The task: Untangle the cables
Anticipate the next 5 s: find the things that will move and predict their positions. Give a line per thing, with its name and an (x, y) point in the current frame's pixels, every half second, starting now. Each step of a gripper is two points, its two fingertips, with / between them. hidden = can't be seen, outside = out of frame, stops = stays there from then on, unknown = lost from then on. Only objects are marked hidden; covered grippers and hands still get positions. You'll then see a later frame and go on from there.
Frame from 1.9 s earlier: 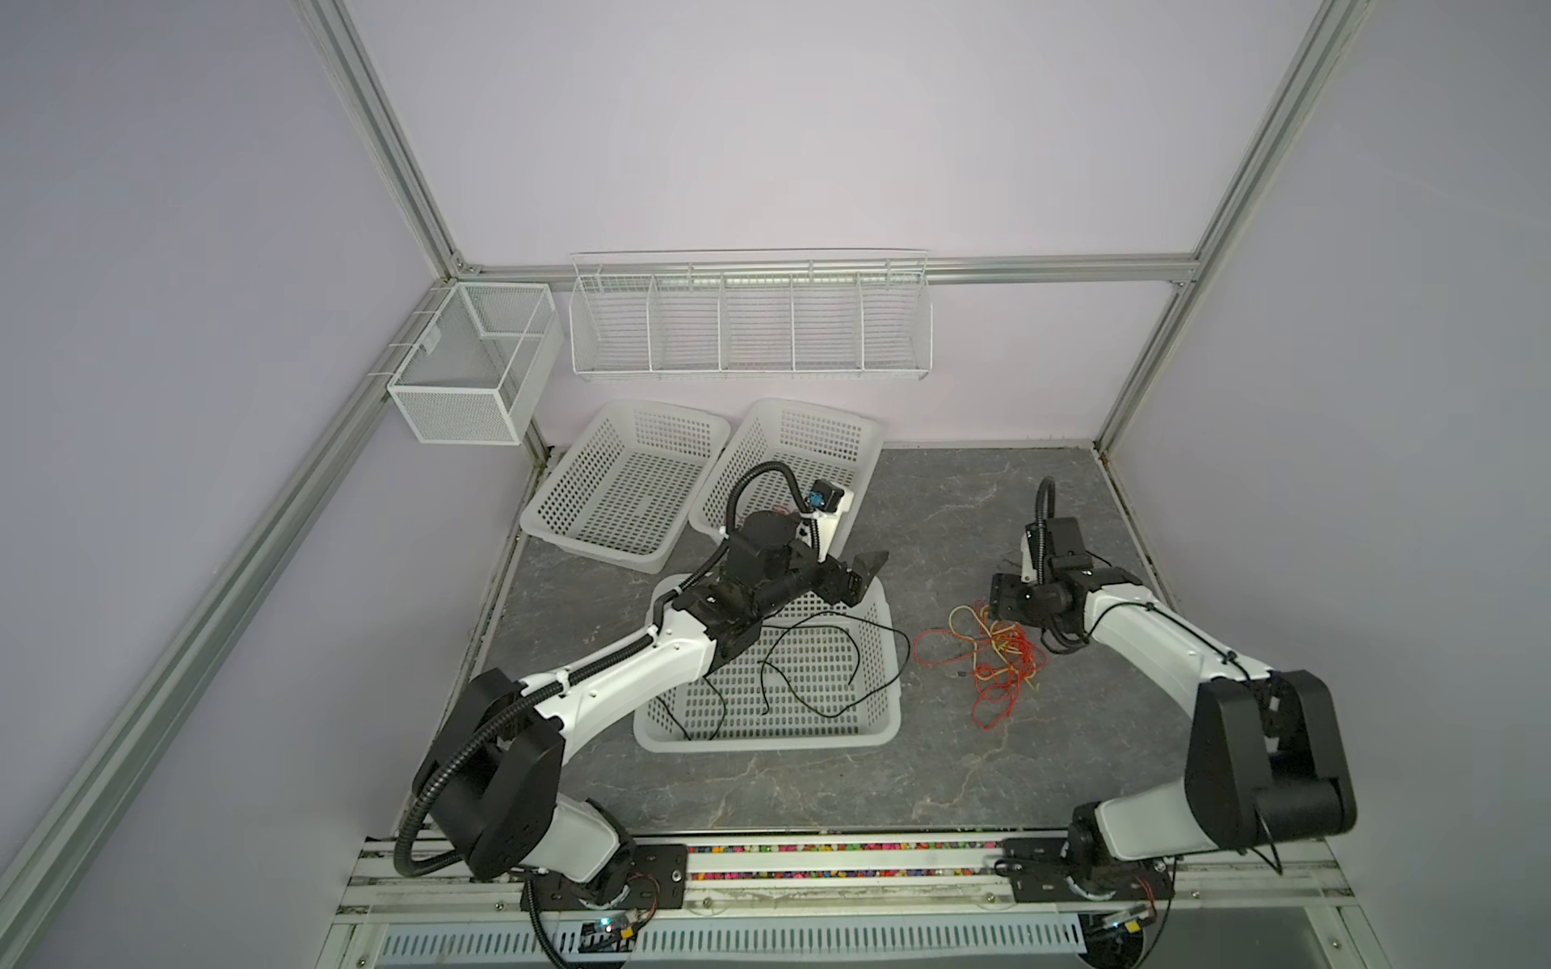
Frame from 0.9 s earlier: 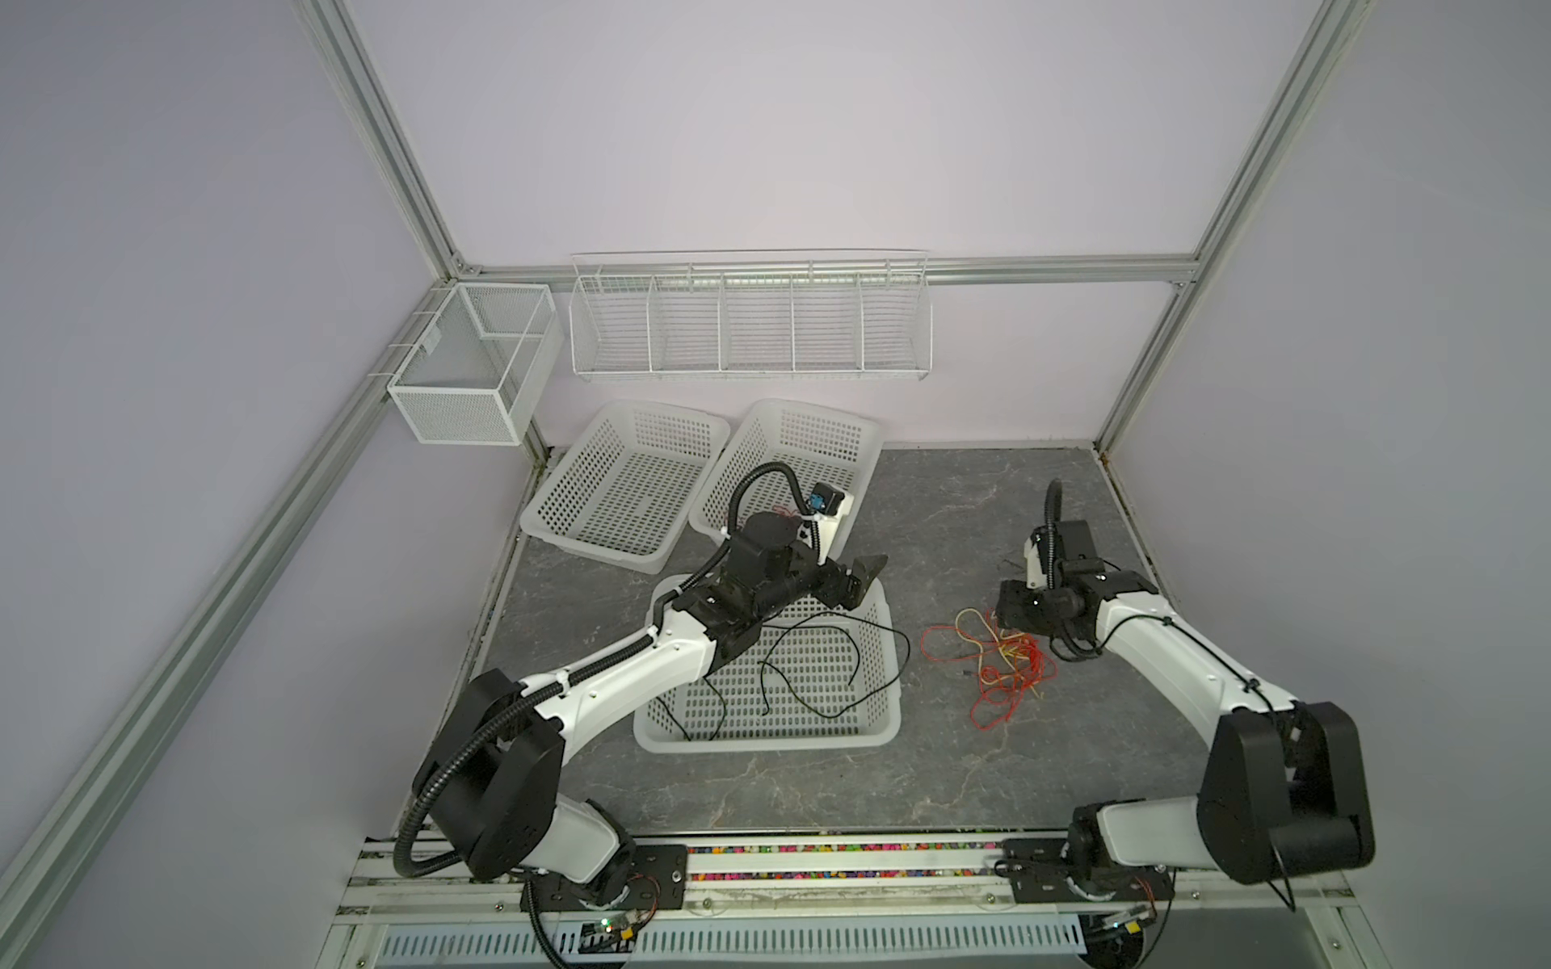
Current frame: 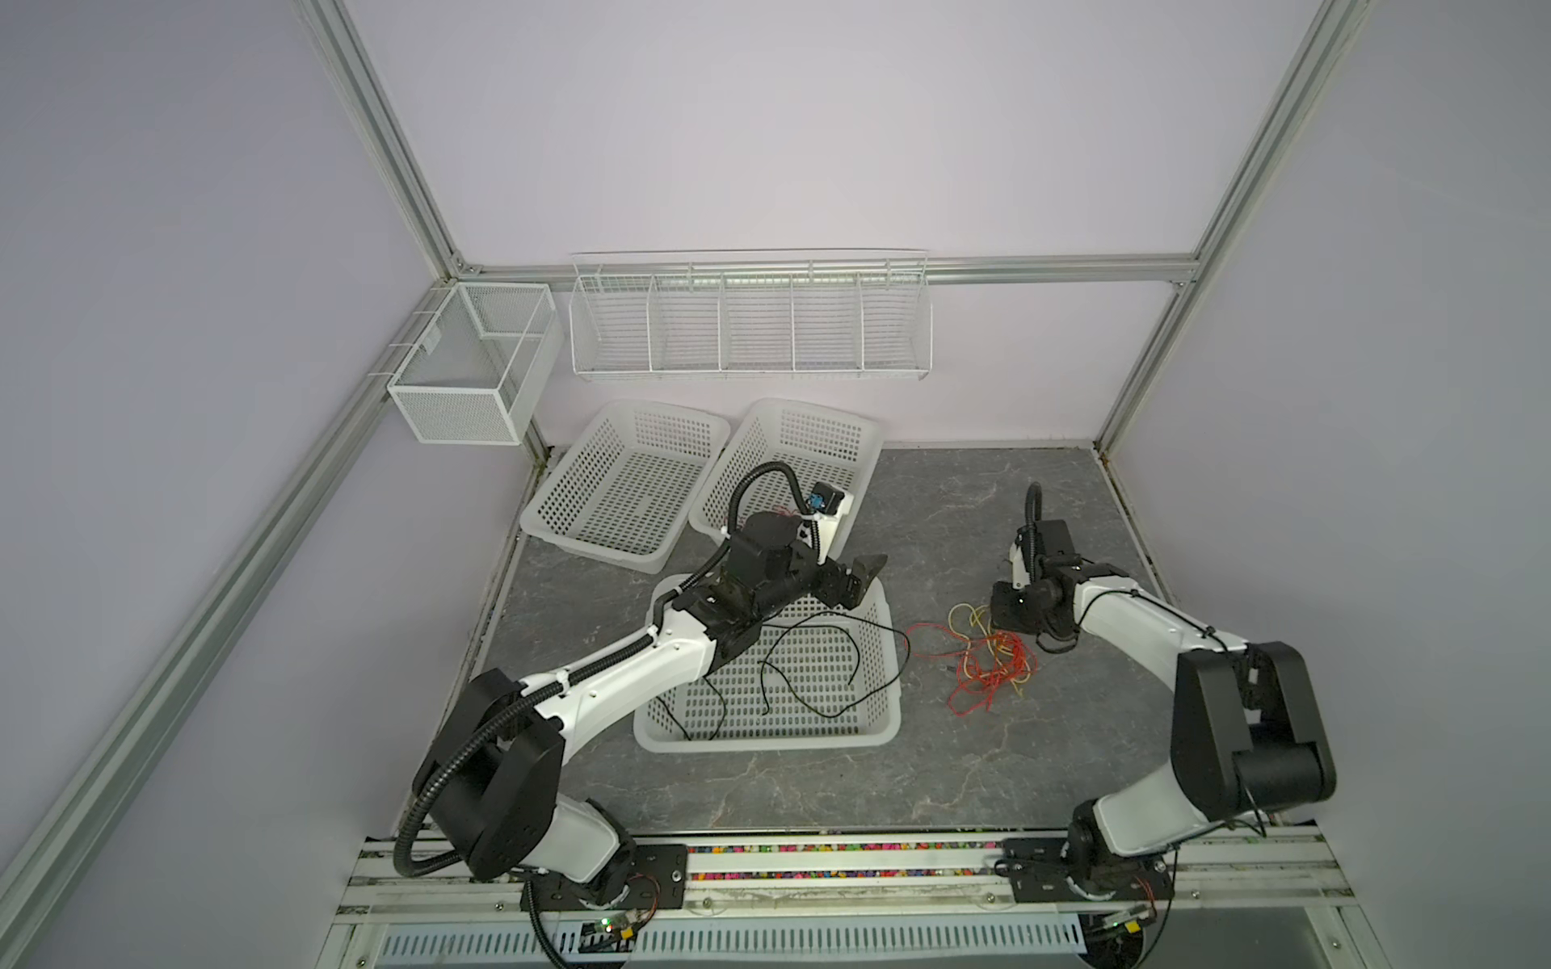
yellow cable: (977, 635) (967, 603) (969, 601) (971, 599) (976, 590) (983, 577) (985, 574) (986, 577) (991, 572) (933, 441) hidden
yellow cable: (1003, 652) (991, 589) (993, 584) stops
thin red cable: (981, 673) (981, 620) (986, 614) (991, 607) (996, 601) (999, 598) (1000, 603) (996, 610) (994, 635) (981, 635) (983, 626)
left gripper: (868, 560)/(889, 557) (872, 552)/(897, 552) (900, 586)/(923, 591) (928, 619)/(949, 629) (951, 641)/(967, 654) (961, 638)/(972, 648) (966, 624)/(975, 632) (974, 606)/(979, 610) (965, 574)/(969, 579) (882, 514)/(887, 518) (780, 504)/(789, 507)
right gripper: (996, 630)/(1003, 632) (1003, 579)/(1008, 577) (1004, 575)/(1009, 573) (1005, 572)/(1010, 569) (1006, 568)/(1011, 566) (1006, 567)/(1011, 564) (1009, 565)/(1013, 563) (1008, 574)/(1013, 572) (1006, 589)/(1011, 586) stops

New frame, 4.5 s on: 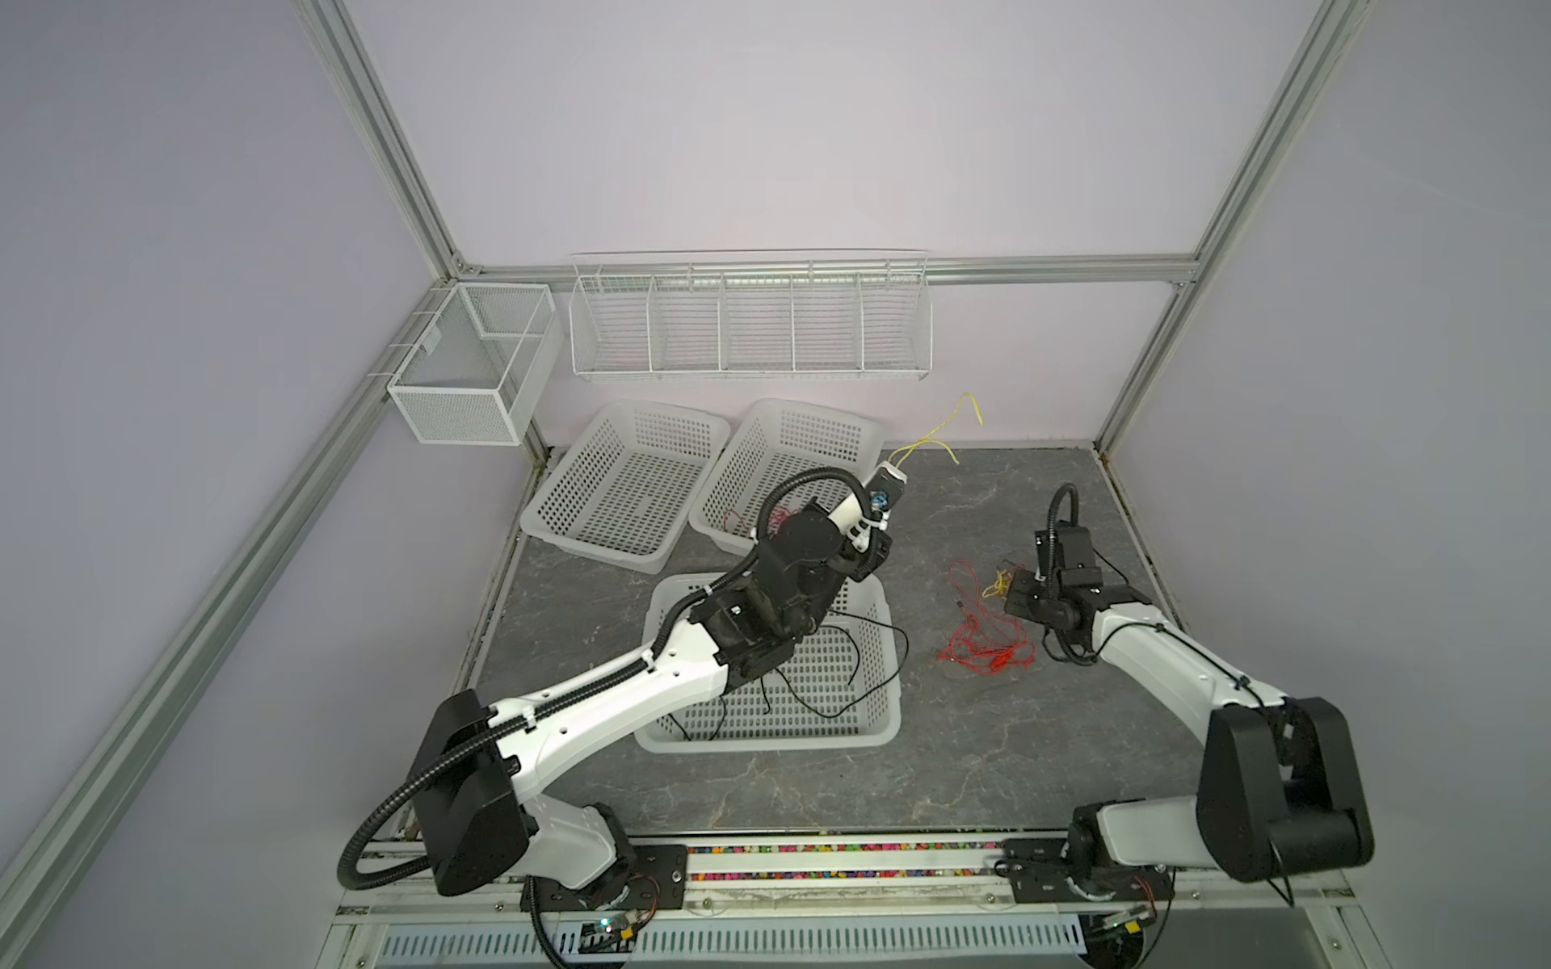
yellow cable: (933, 441) hidden hidden hidden hidden (654, 506) stops
yellow cable: (999, 584) (996, 577) (994, 570) (988, 567) (978, 567) (969, 567) (967, 565) (959, 568) (949, 567) (940, 565) (932, 559)
thin red cable: (981, 635) (983, 626) (984, 617) (983, 614) (981, 617) (979, 620) (977, 618) (967, 622) (957, 619) (947, 612) (937, 611)
red cable with clips: (986, 652) (988, 651) (990, 650) (988, 650) (983, 651) (978, 651) (975, 650) (965, 653) (954, 652) (947, 650) (938, 642)
left gripper: (882, 514)/(887, 518) (780, 504)/(789, 507) (678, 495)/(691, 496) (680, 502)/(697, 502) (751, 519)/(771, 519) (822, 537)/(845, 537) (900, 575)/(924, 579) (920, 578)/(944, 583) (921, 571)/(941, 576) (919, 563)/(929, 566) (912, 559)/(917, 562)
right gripper: (1006, 596)/(1011, 594) (1007, 589)/(1012, 586) (1008, 582)/(1013, 579) (1004, 577)/(1009, 574) (997, 573)/(1002, 571) (990, 570)/(995, 568) (987, 567)/(992, 565) (975, 569)/(980, 566) (962, 567)/(967, 565) (960, 569)/(970, 561) (960, 590)/(977, 580)

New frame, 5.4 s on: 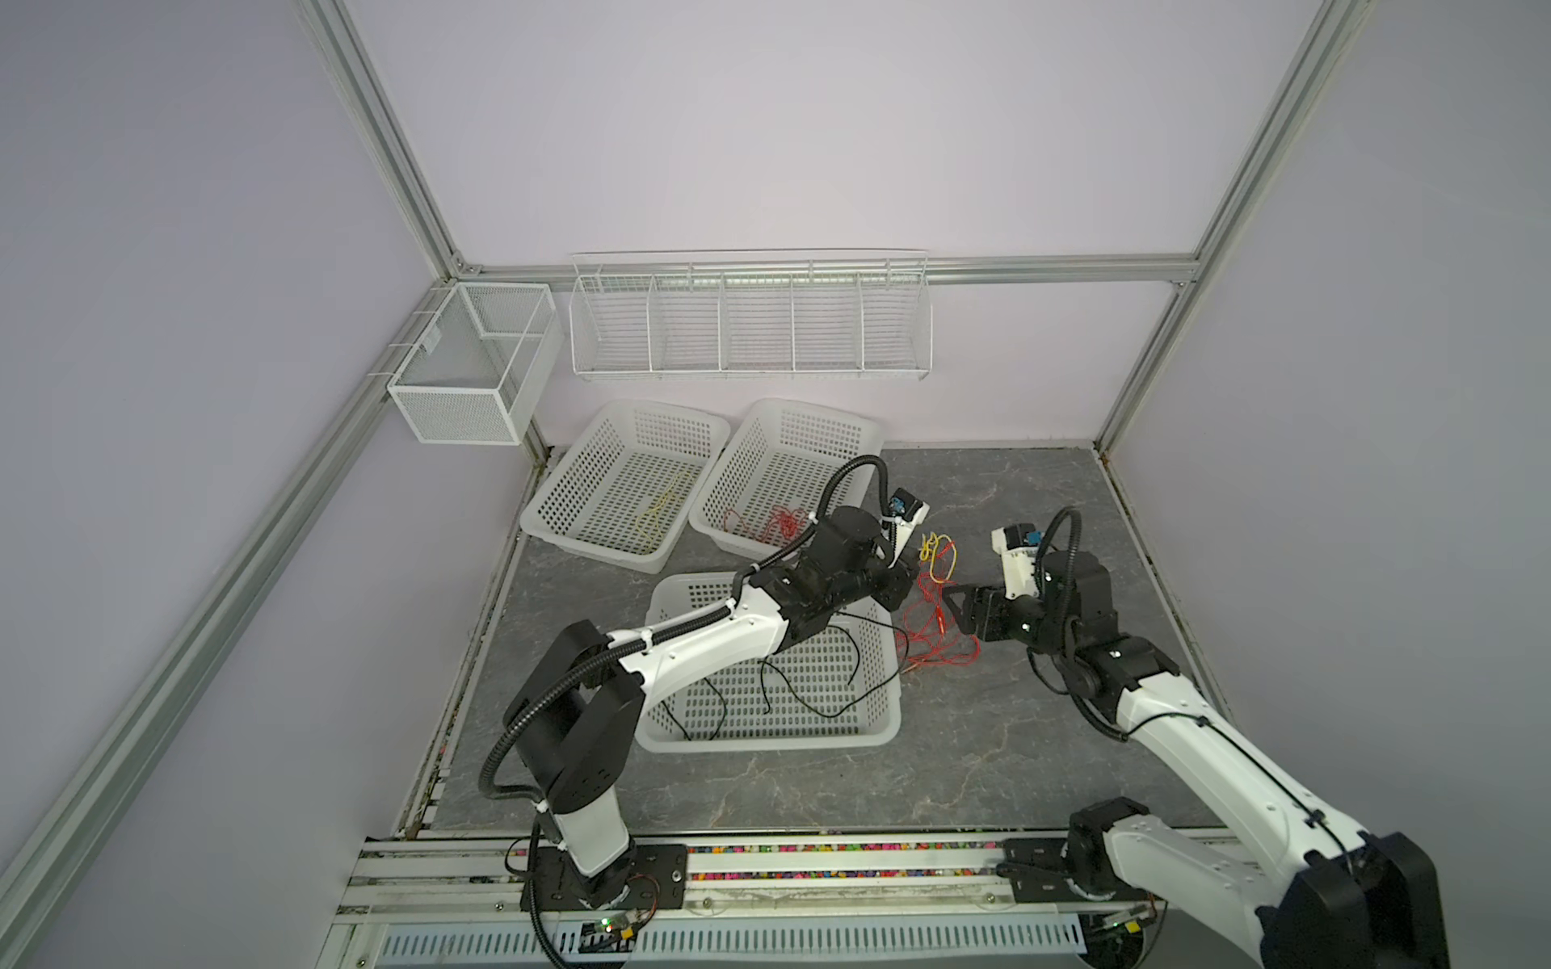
yellow cable: (935, 557) (930, 552) (847, 512) hidden hidden hidden (625, 533) stops
thin red cable: (935, 613) (937, 612) (961, 598) (958, 594) (953, 591) (952, 591) (950, 591) (946, 585) (955, 576) (957, 566) (962, 564)
red cable with clips: (938, 644) (940, 645) (977, 651) (977, 652) (977, 652) (977, 652) (973, 652) (960, 642) (959, 638) (955, 639) (942, 641)
left gripper: (916, 557)/(921, 560) (911, 553)/(916, 555) (839, 522)/(843, 525) (713, 497)/(718, 498) (653, 503)/(660, 503) (641, 506)/(665, 506) (677, 504)/(704, 506) (814, 545)/(838, 545) (902, 594)/(928, 594) (937, 591)/(959, 591) (936, 586)/(949, 587)
right gripper: (940, 594)/(957, 586) (952, 583)/(959, 578) (984, 601)/(990, 598) (980, 605)/(985, 603) (979, 601)/(984, 599) (977, 599)/(982, 596) (973, 596)/(978, 594) (968, 582)/(973, 578) (973, 573)/(978, 570) (970, 574)/(975, 571) (985, 576)/(990, 573)

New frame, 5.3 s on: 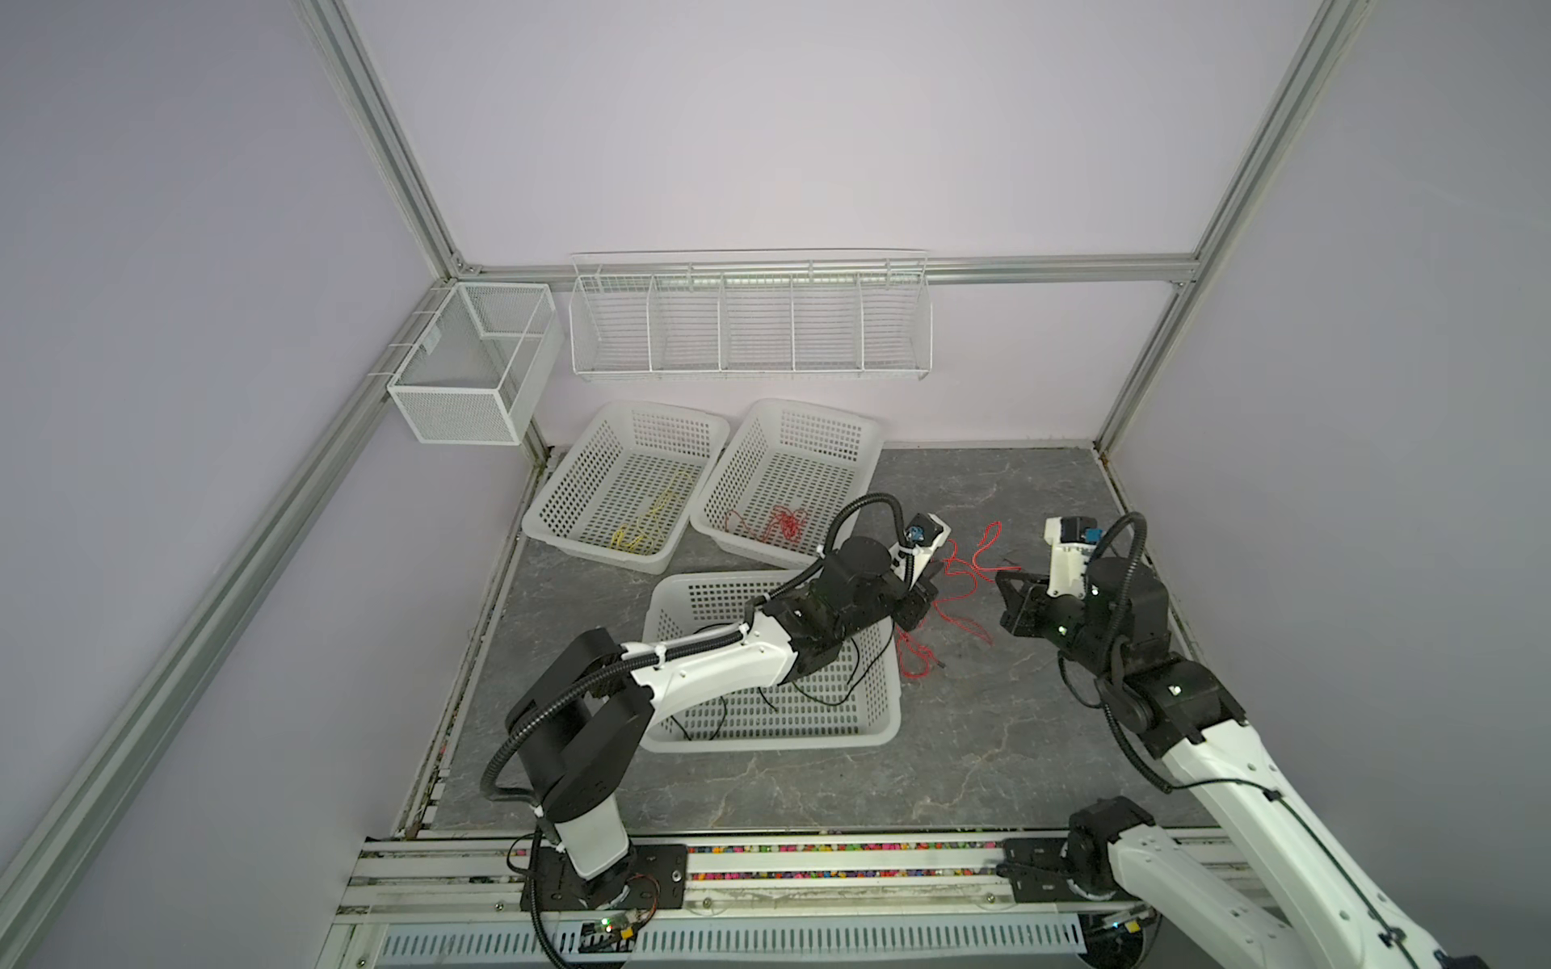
thin red cable: (965, 564) (970, 549) (970, 518) (977, 516) (974, 516) (977, 506) (976, 506) (971, 504) (961, 504) (943, 509) (945, 516)
red cable with clips: (933, 642) (925, 621) (919, 598) (927, 618) (921, 613) (921, 605) (918, 603) (917, 598) (930, 586) (960, 589) (965, 591)
left gripper: (933, 584)/(940, 586) (936, 567)/(941, 569) (941, 536)/(945, 539) (948, 531)/(953, 534) (945, 531)/(950, 533) (948, 521)/(952, 523) (947, 521)/(952, 523) (942, 519)/(947, 521) (932, 521)/(937, 523) (914, 521)/(919, 523) (916, 528)/(921, 531)
right gripper: (996, 577)/(1001, 574) (998, 590)/(1016, 583) (973, 602)/(996, 597) (940, 599)/(966, 592) (931, 598)/(957, 591) (918, 607)/(942, 600) (916, 598)/(934, 591) (916, 590)/(923, 588) (948, 583)/(953, 581) (1020, 606)/(1028, 603) (1037, 610)/(1042, 608)

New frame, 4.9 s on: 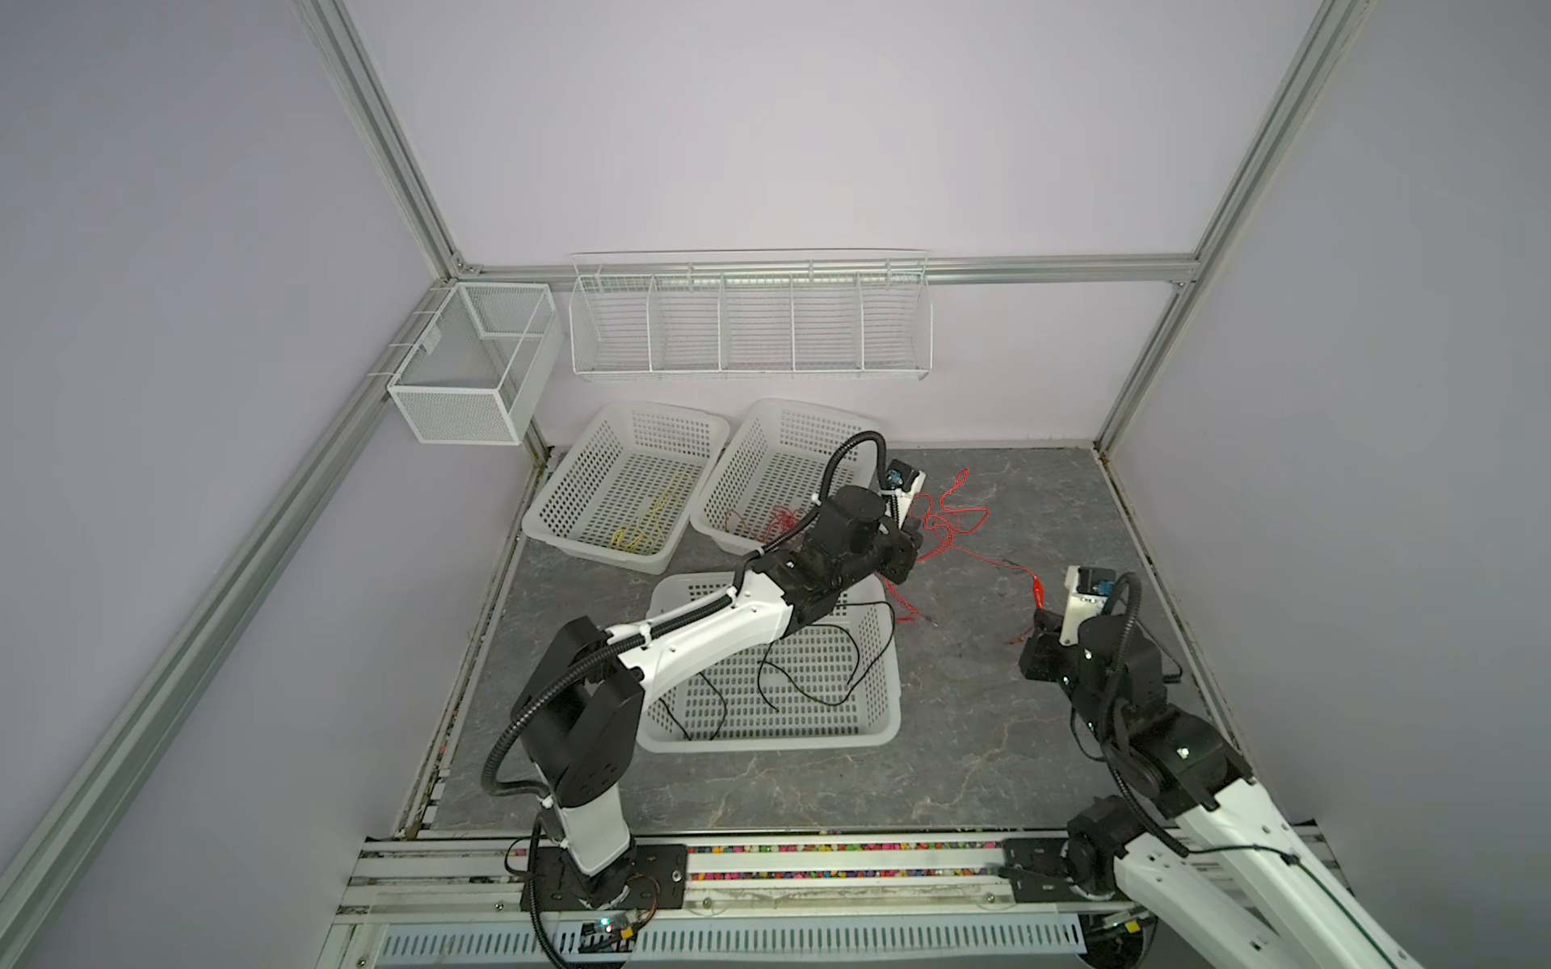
thin red cable: (945, 516) (926, 503) (907, 490) (922, 497) (932, 501) (943, 497) (945, 496) (930, 489) (885, 470) (892, 469) (872, 455)
red cable with clips: (965, 591) (974, 585) (983, 580) (968, 590) (949, 614) (932, 628) (927, 631) (928, 635) (945, 637) (976, 632) (974, 632)
left gripper: (916, 528)/(921, 531) (900, 518)/(905, 520) (883, 507)/(888, 509) (892, 514)/(897, 516) (900, 513)/(905, 515) (912, 505)/(917, 507) (912, 506)/(917, 508) (899, 501)/(903, 503) (860, 489)/(865, 492) (865, 490)/(870, 493) (847, 478)/(852, 480)
right gripper: (1035, 613)/(1042, 610) (1065, 616)/(1071, 614) (1093, 623)/(1100, 620) (1048, 628)/(1056, 624) (963, 606)/(983, 602) (918, 585)/(943, 579) (911, 573)/(933, 564) (934, 575)/(941, 571) (991, 596)/(999, 594) (1056, 615)/(1063, 613) (1054, 625)/(1062, 623)

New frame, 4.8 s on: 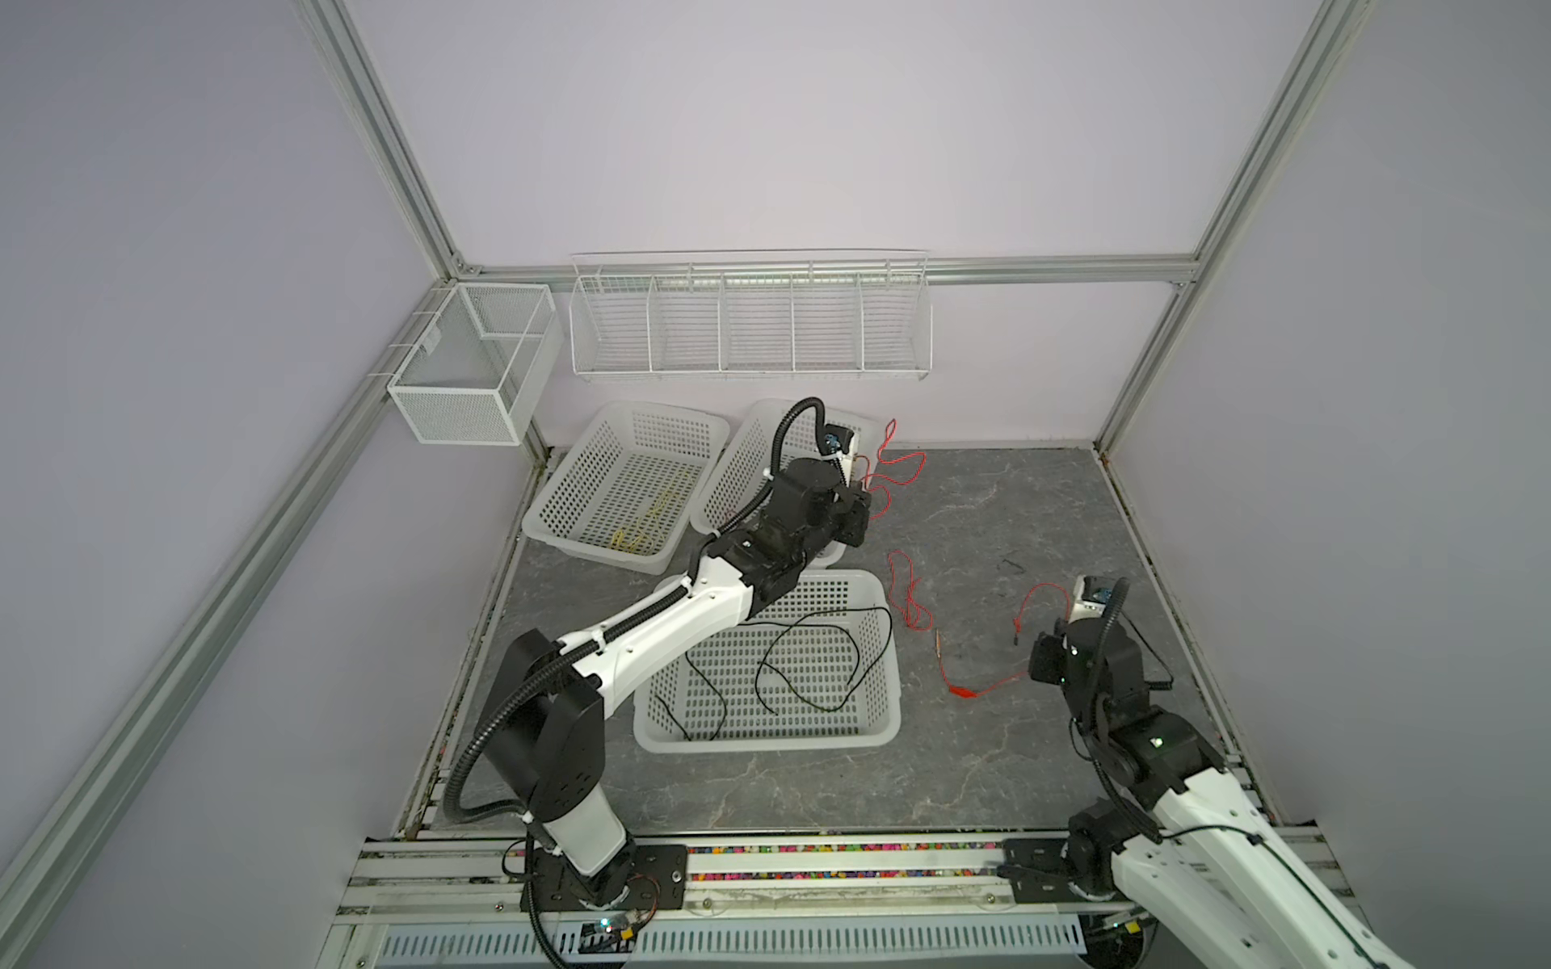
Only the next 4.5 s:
thin red cable: (892, 468) (834, 431) (824, 494) (810, 494) stops
red cable with clips: (974, 632) (974, 632) (974, 632) (977, 628) (983, 600) (1000, 585) (1009, 582) (1013, 586) (1013, 593) (1013, 601)
left gripper: (865, 492)/(870, 494) (812, 451)/(817, 453) (812, 492)/(822, 494) (828, 492)/(851, 494) (890, 566)/(917, 567) (962, 619)/(989, 624) (986, 623)/(1013, 626) (1001, 620)/(1025, 623) (1009, 616)/(1028, 618) (1018, 612)/(1031, 614)
right gripper: (1054, 625)/(1062, 623) (1054, 625)/(1062, 623) (1057, 618)/(1064, 615) (1054, 611)/(1062, 608) (1054, 565)/(1062, 563) (1045, 557)/(1052, 555) (1044, 557)/(1052, 555) (1045, 562)/(1052, 559) (1046, 570)/(1053, 568) (1047, 579)/(1054, 577)

